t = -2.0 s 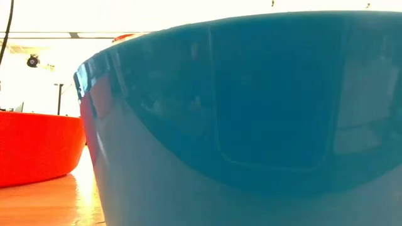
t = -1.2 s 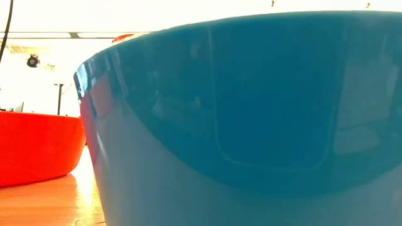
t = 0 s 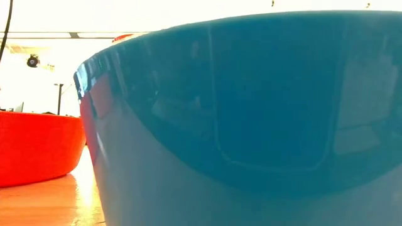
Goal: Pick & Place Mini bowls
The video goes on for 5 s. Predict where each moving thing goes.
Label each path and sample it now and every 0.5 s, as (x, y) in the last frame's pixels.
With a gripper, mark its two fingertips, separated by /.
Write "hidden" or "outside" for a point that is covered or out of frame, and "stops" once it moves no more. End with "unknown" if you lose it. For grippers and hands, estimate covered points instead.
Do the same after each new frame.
orange mini bowl: hidden hidden hidden hidden hidden hidden (331, 8) (294, 14) hidden hidden hidden
robot's right gripper: outside outside outside outside outside outside (308, 9)/(308, 9) (282, 12)/(282, 12) (291, 43)/(291, 43) (290, 47)/(290, 47) (289, 39)/(284, 44)

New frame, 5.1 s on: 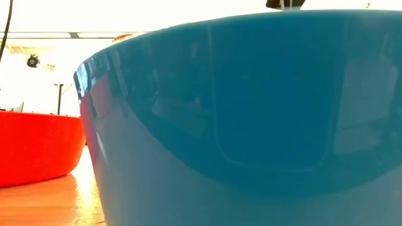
robot's left gripper: outside outside outside outside outside outside outside outside outside outside (34, 24)/(34, 24)
robot's right gripper: (287, 32)/(282, 38) (266, 27)/(263, 32) (265, 36)/(263, 40) (262, 34)/(259, 37) (281, 32)/(281, 34) (314, 53)/(314, 53) (325, 77)/(325, 77) (306, 75)/(306, 75) (306, 17)/(306, 17) (310, 4)/(310, 4) outside

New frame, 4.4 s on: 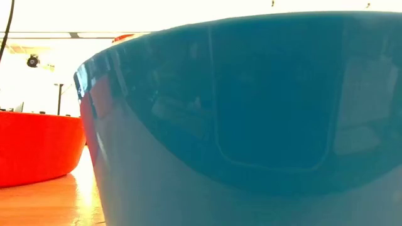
red mini bowl: (30, 148) (30, 148) (30, 148) (30, 148) (30, 148) (30, 148) (29, 142) (22, 118) (15, 43) hidden hidden
robot's left gripper: outside (42, 18)/(42, 18) (23, 48)/(17, 42) (10, 89)/(3, 82) (17, 108)/(12, 102) (19, 128)/(15, 123) (25, 143)/(21, 138) (15, 141)/(14, 141) outside outside outside
robot's right gripper: (310, 4)/(310, 4) outside outside stops

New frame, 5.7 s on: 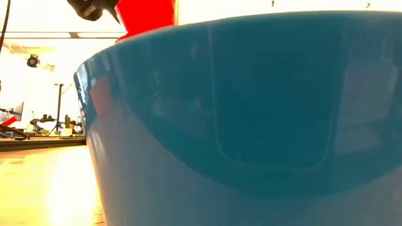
red mini bowl: (146, 16) (144, 31) (142, 40) (142, 40) (142, 40) (142, 40) (142, 40) (142, 42) stops
robot's left gripper: (131, 30)/(131, 30) (131, 40)/(131, 40) (129, 42)/(133, 39) (122, 35)/(128, 30) (129, 20)/(134, 14) (133, 35)/(133, 35) (139, 19)/(139, 19) (135, 39)/(135, 39) (108, 3)/(108, 3) outside outside

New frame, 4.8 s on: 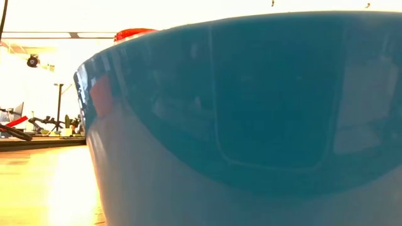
orange mini bowl: hidden hidden hidden hidden hidden hidden hidden (38, 8) (118, 2) (167, 0) (188, 0)
robot's left gripper: outside outside outside outside outside outside outside outside outside outside (182, 2)/(182, 2)

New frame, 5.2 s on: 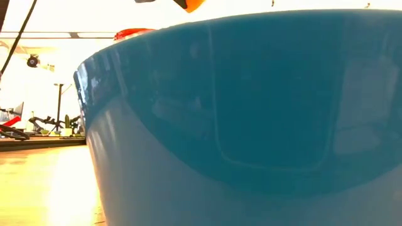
orange mini bowl: (193, 0) (195, 0) (197, 0) (198, 0) (200, 1) (201, 2) (222, 3) (247, 3) (265, 7) (278, 14) (289, 19)
robot's left gripper: (184, 5)/(184, 5) (184, 8)/(184, 8) (183, 5)/(183, 5) (181, 1)/(181, 1) (181, 0)/(181, 0) (185, 0)/(181, 4) outside/(181, 6) outside/(183, 3) outside stops
robot's right gripper: outside outside outside outside/(218, 4) (217, 5)/(217, 6) (216, 7)/(216, 7) (225, 23)/(225, 23) (246, 27)/(246, 27) (274, 28)/(274, 28) (278, 47)/(278, 47) (281, 46)/(281, 46)

